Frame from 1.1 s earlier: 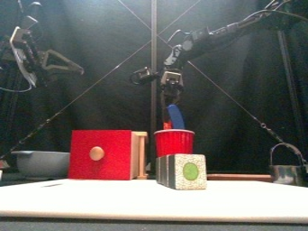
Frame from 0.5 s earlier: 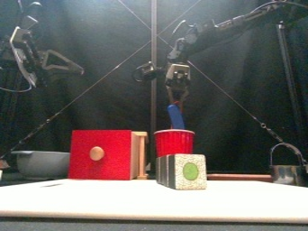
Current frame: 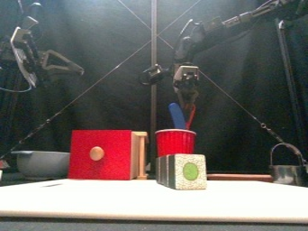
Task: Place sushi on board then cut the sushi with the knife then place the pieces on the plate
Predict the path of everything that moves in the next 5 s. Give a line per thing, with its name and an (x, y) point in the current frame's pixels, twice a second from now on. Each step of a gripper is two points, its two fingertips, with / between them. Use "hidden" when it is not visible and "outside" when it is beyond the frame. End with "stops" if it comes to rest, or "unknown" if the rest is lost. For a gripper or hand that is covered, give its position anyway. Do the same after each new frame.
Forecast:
red plastic knife: (182, 135) (181, 135) (179, 134) (178, 133) (178, 120) (176, 95) (175, 79) (177, 73) (177, 71) (173, 77) (171, 83)
left gripper: (83, 72)/(78, 74) (83, 72)/(78, 74) (83, 73)/(78, 74) (83, 73)/(78, 74) (84, 73)/(79, 74) (85, 69)/(81, 71) (94, 60)/(91, 68) (107, 49)/(107, 65) (121, 49)/(122, 69) (139, 68)/(135, 83) (148, 77)/(142, 89)
right gripper: (187, 114)/(186, 122) (191, 121)/(188, 123) (189, 124)/(187, 123) (187, 124)/(185, 124) (185, 111)/(183, 111) (187, 81)/(185, 80) (194, 65)/(193, 63) (203, 64)/(203, 61) (207, 65)/(208, 62) (203, 70)/(205, 67) (200, 75)/(202, 72)

